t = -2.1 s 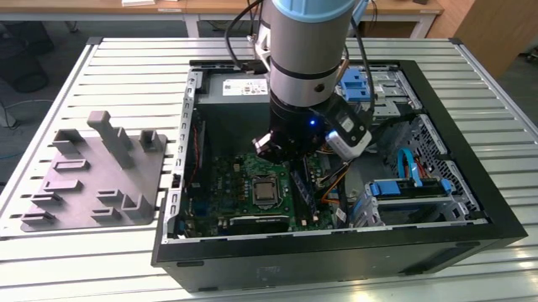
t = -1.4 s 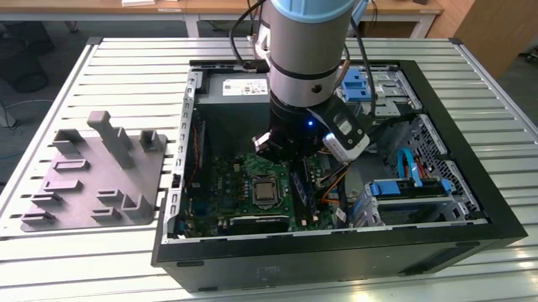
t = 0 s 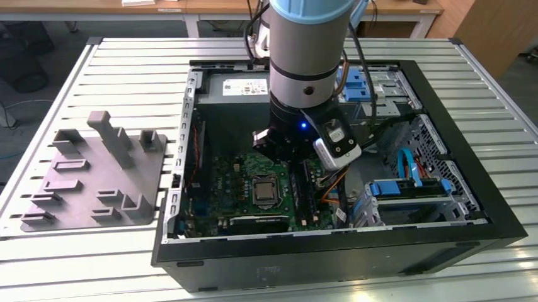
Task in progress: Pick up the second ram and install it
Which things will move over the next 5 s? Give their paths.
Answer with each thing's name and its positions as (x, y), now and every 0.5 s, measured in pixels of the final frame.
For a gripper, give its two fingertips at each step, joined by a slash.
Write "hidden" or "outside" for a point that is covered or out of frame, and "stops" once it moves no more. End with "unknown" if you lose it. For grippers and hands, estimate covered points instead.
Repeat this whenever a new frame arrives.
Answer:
gripper: (297, 171)/(295, 172) (297, 171)/(295, 172) (298, 174)/(296, 174) (301, 177)/(299, 177) (301, 179)/(299, 179) stops

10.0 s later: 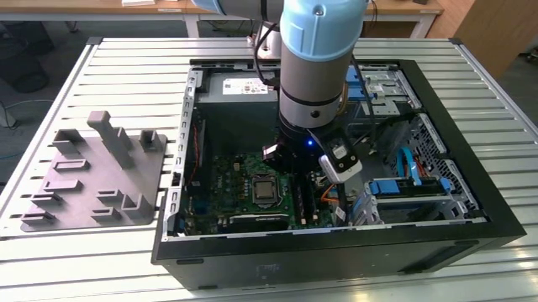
gripper: (303, 181)/(301, 181) (303, 181)/(301, 181) (303, 181)/(300, 181) (305, 180)/(299, 180) (306, 173)/(300, 174) (304, 167)/(304, 167) stops

